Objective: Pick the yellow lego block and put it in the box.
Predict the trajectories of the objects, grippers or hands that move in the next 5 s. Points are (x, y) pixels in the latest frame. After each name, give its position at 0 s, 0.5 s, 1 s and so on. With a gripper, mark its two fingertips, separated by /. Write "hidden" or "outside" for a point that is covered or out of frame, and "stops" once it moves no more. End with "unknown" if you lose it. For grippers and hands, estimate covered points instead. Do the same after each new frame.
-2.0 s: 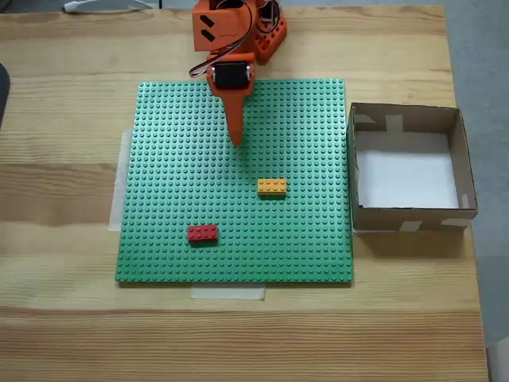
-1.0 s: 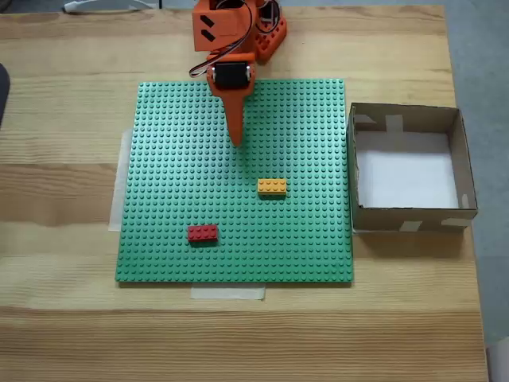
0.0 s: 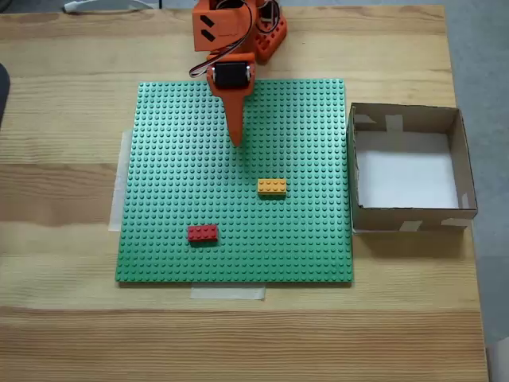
orange robot gripper: (236, 145)/(236, 142) (236, 145)/(236, 142) (236, 145)/(236, 142) (236, 145)/(236, 142) (236, 145)/(236, 142) (236, 145)/(236, 142) (236, 144)/(236, 141) (236, 141)/(236, 138) (244, 133)/(244, 130) (265, 176)/(264, 167) (277, 205)/(272, 180)

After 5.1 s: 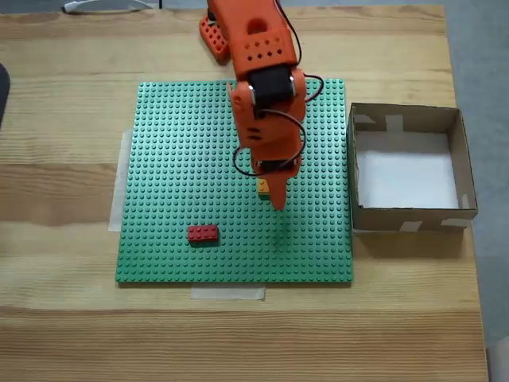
yellow lego block: (272, 187) (272, 187) (272, 187) (272, 187) (273, 187) (291, 175) (319, 157) (360, 135) (402, 130) (410, 153) (413, 172)
orange robot gripper: (278, 209)/(274, 181) (286, 216)/(279, 183) (275, 216)/(271, 181) (274, 209)/(271, 182) (275, 200)/(272, 181) (293, 184)/(289, 170) (322, 164)/(316, 151) (367, 141)/(356, 130) (412, 135)/(396, 125) (420, 159)/(404, 148) (423, 178)/(407, 166)

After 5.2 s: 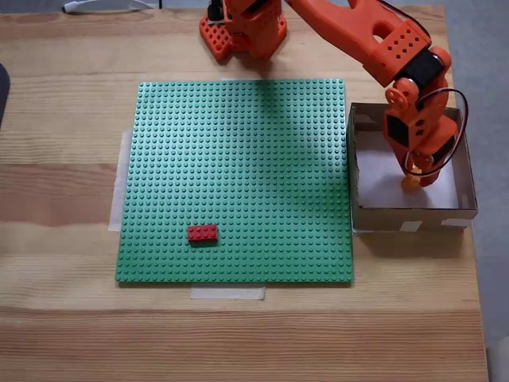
orange robot gripper: (424, 185)/(409, 173) (433, 178)/(416, 167) (433, 165)/(416, 157) (365, 136)/(355, 131) (288, 119)/(286, 116) (260, 131)/(259, 129) (237, 142)/(237, 140) stops

